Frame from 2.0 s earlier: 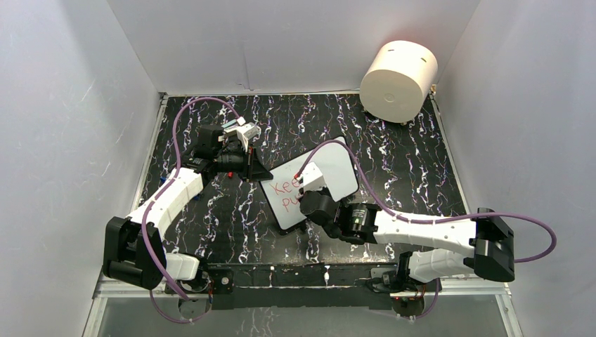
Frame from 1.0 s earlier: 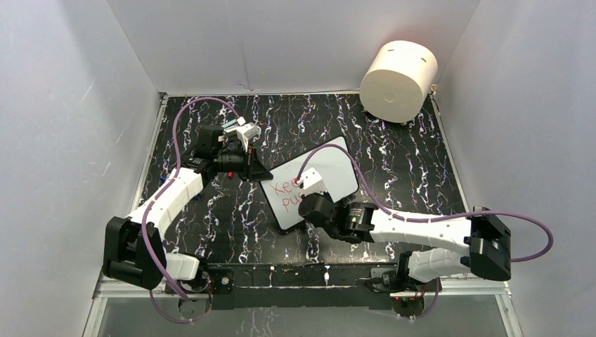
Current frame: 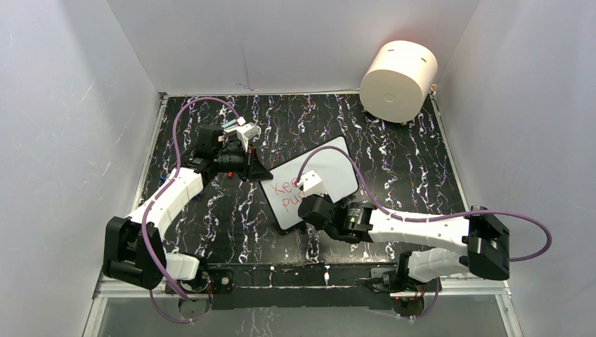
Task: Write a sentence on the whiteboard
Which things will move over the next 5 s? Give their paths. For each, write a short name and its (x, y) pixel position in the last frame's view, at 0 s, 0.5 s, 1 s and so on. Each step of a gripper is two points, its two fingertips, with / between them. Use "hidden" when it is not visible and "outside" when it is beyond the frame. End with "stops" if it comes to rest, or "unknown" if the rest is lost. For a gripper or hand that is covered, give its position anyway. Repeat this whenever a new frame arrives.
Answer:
red marker: (306, 200) (308, 199) (308, 198) (306, 198) (307, 197) (309, 196) (310, 196) (311, 194) (312, 192) stops
robot's right gripper: (315, 211)/(317, 209) (315, 211)/(317, 210) (314, 207)/(316, 206) (313, 206)/(315, 204) (314, 205)/(316, 203) (317, 205)/(319, 203) (318, 206)/(321, 205) (318, 207)/(321, 206) (319, 202)/(322, 201) stops

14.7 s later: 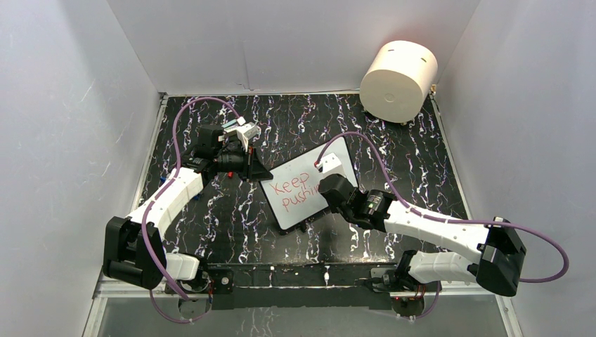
red marker: (325, 183) (326, 183) (327, 188) (329, 188) (330, 189) (326, 193) (322, 198) (315, 201) (306, 203) (301, 204) (299, 204)
robot's right gripper: (332, 194)/(334, 193) (331, 196)/(334, 195) (334, 204)/(336, 203) (333, 207)/(335, 206) (329, 201)/(332, 200) (328, 202)/(331, 201) (325, 212)/(328, 211) (312, 219)/(314, 218) (310, 218)/(312, 217) stops

